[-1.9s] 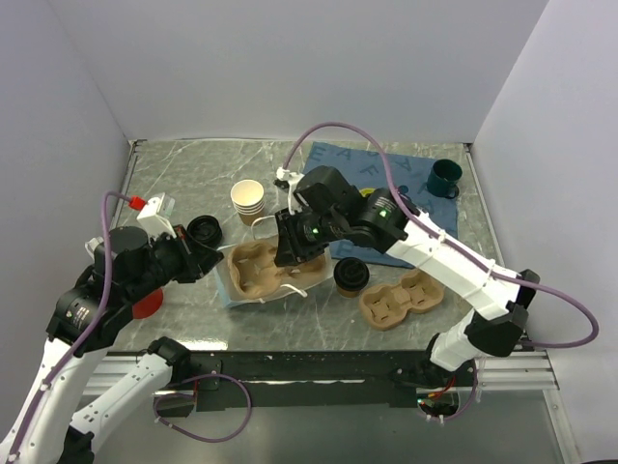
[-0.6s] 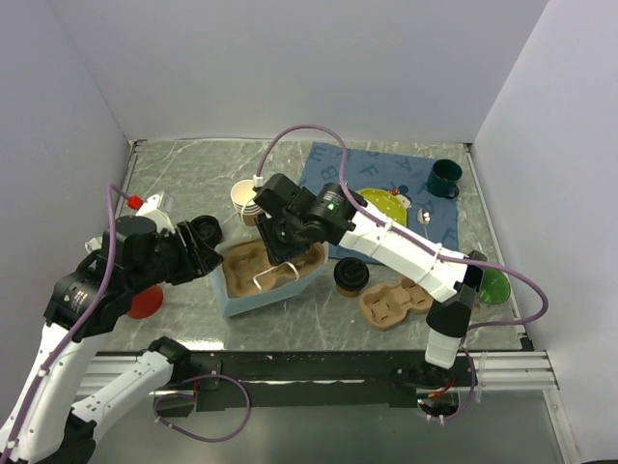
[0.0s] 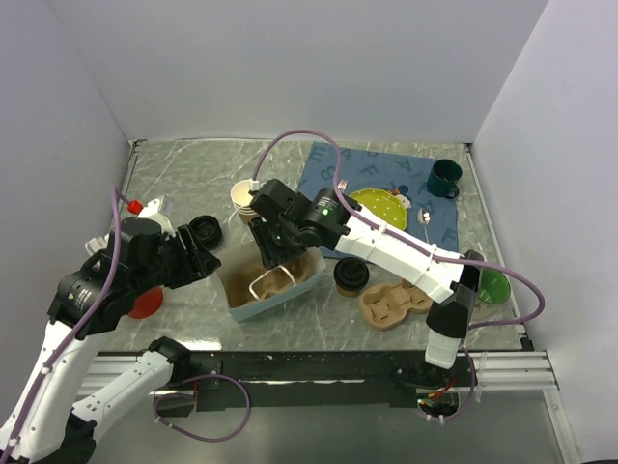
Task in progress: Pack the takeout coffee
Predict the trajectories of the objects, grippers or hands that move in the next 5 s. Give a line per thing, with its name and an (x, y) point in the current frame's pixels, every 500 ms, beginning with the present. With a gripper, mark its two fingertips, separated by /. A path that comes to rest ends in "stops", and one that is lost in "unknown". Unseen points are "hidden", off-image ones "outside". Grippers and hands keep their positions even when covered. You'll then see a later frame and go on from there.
light blue paper bag: (269, 276) (266, 271) (262, 264) (261, 259) (262, 258) (262, 258) (267, 272) (270, 287) (270, 281) (265, 276) (258, 274)
brown pulp cup carrier: (270, 277) (269, 280) (268, 281) hidden hidden hidden hidden (273, 300) hidden hidden hidden
robot's left gripper: (201, 267)/(219, 261) (197, 267)/(216, 261) (197, 274)/(217, 266) (198, 262)/(219, 251) (206, 264)/(217, 259) (213, 255)/(213, 255) (205, 261)/(221, 252) (203, 267)/(220, 257) (217, 258)/(217, 258) (197, 258)/(225, 243) (192, 272)/(219, 257)
robot's right gripper: (265, 264)/(279, 257) (263, 257)/(279, 250) (296, 231)/(312, 226) (313, 199)/(327, 197) (309, 228)/(320, 225) (302, 229)/(302, 229) (304, 242)/(314, 241) (308, 245)/(318, 244) (315, 238)/(315, 238) (312, 234)/(319, 233) (321, 226)/(356, 227)

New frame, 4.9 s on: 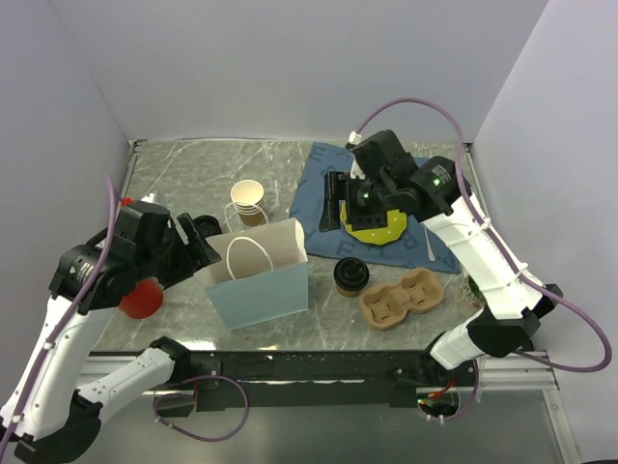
light blue paper bag: (258, 274) (258, 274) (258, 274) (258, 274) (258, 273) (259, 273) (260, 273) (262, 269) (264, 260) (265, 241) (267, 238)
robot's left gripper: (192, 272)/(219, 257) (190, 268)/(219, 250) (188, 266)/(215, 249) (183, 267)/(211, 250) (179, 270)/(207, 254) (196, 262)/(206, 256) (208, 257)/(208, 257) (212, 257)/(212, 257) (215, 253)/(215, 253) (217, 239)/(217, 239) (220, 210)/(220, 210)
robot's right gripper: (321, 227)/(351, 227) (330, 219)/(363, 220) (339, 219)/(368, 222) (339, 216)/(368, 218) (326, 220)/(349, 221) (298, 231)/(319, 228) (299, 236)/(308, 235) (306, 241)/(307, 241) (312, 237)/(312, 237) (308, 229)/(308, 229) (314, 204)/(314, 204)

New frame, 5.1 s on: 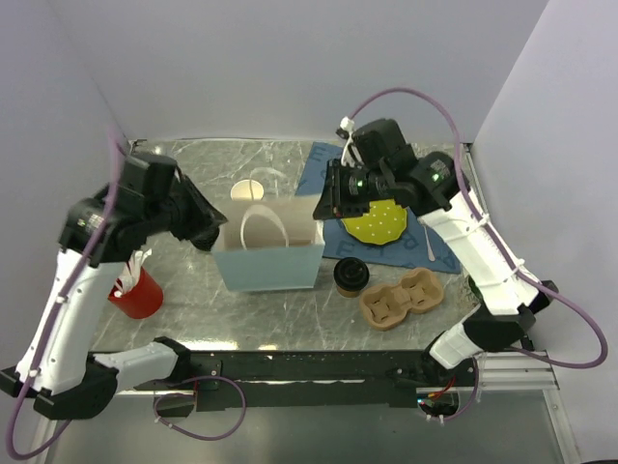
light blue paper bag: (267, 244) (269, 251) (269, 251) (268, 250) (268, 250) (271, 254) (277, 261) (276, 268) (276, 269) stops
robot's left gripper: (219, 225)/(226, 219) (204, 253)/(230, 238) (206, 238)/(222, 230) (215, 225)/(217, 224) (210, 227)/(216, 225) (221, 220)/(221, 220) (228, 233)/(228, 233) (229, 248)/(229, 248) (228, 249)/(228, 249) (228, 250)/(228, 250) (225, 254)/(225, 254)
robot's right gripper: (314, 215)/(321, 215) (316, 216)/(333, 216) (326, 209)/(357, 208) (352, 204)/(381, 211) (350, 215)/(376, 220) (351, 248)/(379, 247) (353, 262)/(381, 260) (352, 266)/(381, 265) (348, 269)/(377, 269) stops

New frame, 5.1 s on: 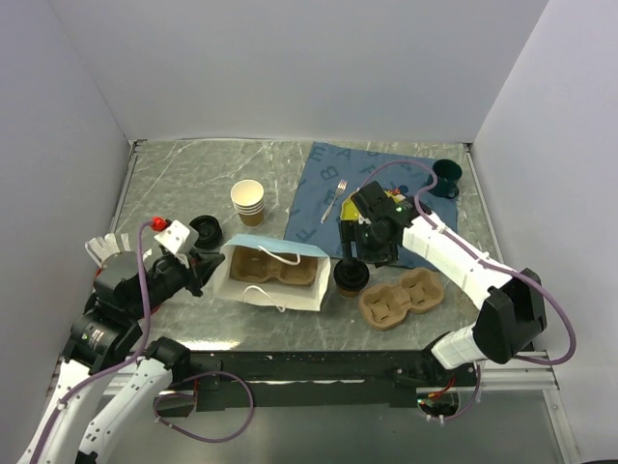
light blue paper bag: (272, 273) (265, 306) (260, 327) (260, 327) (260, 327) (260, 327) (257, 324) (253, 316) (259, 294) (258, 274) (265, 276)
brown pulp cup carrier: (273, 266) hidden hidden hidden hidden hidden hidden hidden (254, 285) (255, 282) (264, 291)
robot's left gripper: (223, 254)/(223, 254) (209, 250)/(222, 255) (208, 222)/(234, 225) (204, 200)/(234, 200) (197, 207)/(228, 208) (197, 210)/(229, 210) (193, 210)/(225, 210) (176, 208)/(211, 204) (168, 211)/(203, 206) (156, 228)/(184, 209) (182, 253)/(203, 230)
robot's right gripper: (346, 267)/(375, 265) (343, 220)/(373, 220) (319, 292)/(343, 279) (289, 367)/(300, 332) (283, 379)/(290, 342) (281, 382)/(285, 346) (281, 356)/(281, 355) (280, 324)/(280, 324) (295, 280)/(295, 280) (294, 262)/(294, 262) (301, 275)/(301, 275)

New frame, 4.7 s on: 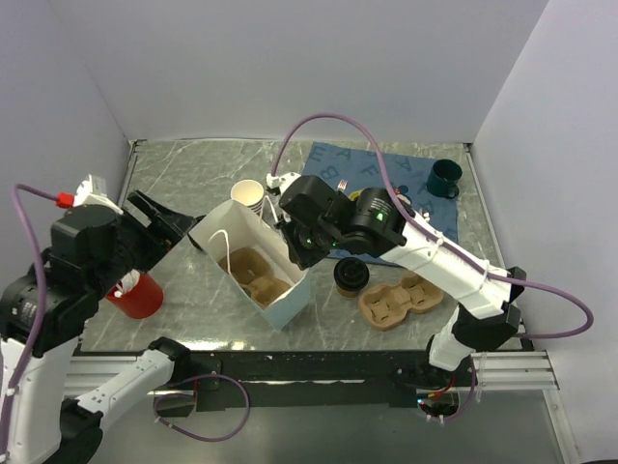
light blue paper bag: (256, 265) (274, 286) (277, 289) (277, 289) (276, 289) (267, 284) (264, 282) (267, 281) stops
brown pulp cup carrier: (256, 279) (272, 301) (274, 302) (274, 302) (274, 301) (269, 296) (267, 293) hidden hidden hidden hidden
robot's left gripper: (170, 241)/(193, 218) (195, 255)/(215, 234) (197, 251)/(217, 232) (202, 253)/(222, 235) (208, 247)/(230, 232) (197, 247)/(220, 232) (166, 229)/(195, 210) (162, 248)/(184, 225) (195, 282)/(210, 262) (203, 284)/(216, 268) (209, 285)/(219, 271)
robot's right gripper: (292, 257)/(292, 257) (298, 283)/(306, 280) (301, 243)/(317, 228) (280, 204)/(291, 187) (260, 237)/(264, 215) (251, 234)/(251, 231) (266, 217)/(266, 217) (299, 231)/(299, 231) (302, 227)/(302, 227) (305, 233)/(305, 233) (305, 234)/(305, 234)

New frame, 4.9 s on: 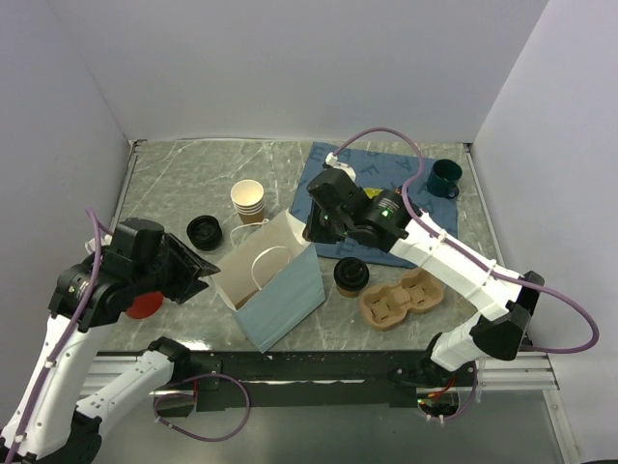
light blue paper bag: (270, 280) (270, 274) (266, 267) (248, 292) (252, 297) (254, 301) (254, 302) (255, 302) (254, 304) (250, 313) (262, 313)
brown pulp cup carrier: hidden hidden (265, 273) (256, 280) (263, 291) (264, 293) (264, 294) (264, 295) (264, 296) (259, 303) (264, 306)
brown coffee cup with black lid: (351, 276) (351, 276) (351, 276) (351, 276) (351, 276) (351, 276) (351, 276) (351, 276) (351, 276) (348, 251) (305, 227)
robot's left gripper: (207, 284)/(218, 269) (215, 279)/(215, 279) (214, 254)/(214, 254) (208, 247)/(208, 247) (210, 259)/(210, 259) (210, 260)/(210, 260) (210, 260)/(210, 260) (211, 260)/(211, 260) (211, 259)/(211, 259) (211, 257)/(211, 257) (225, 254)/(225, 254)
robot's right gripper: (305, 234)/(305, 234) (302, 235)/(307, 235) (339, 232)/(369, 230) (349, 258)/(378, 255) (340, 266)/(369, 260) (335, 273)/(363, 263) (339, 271)/(365, 261) (337, 273)/(364, 262) (339, 277)/(365, 266) (341, 260)/(365, 249) (313, 227)/(333, 201)

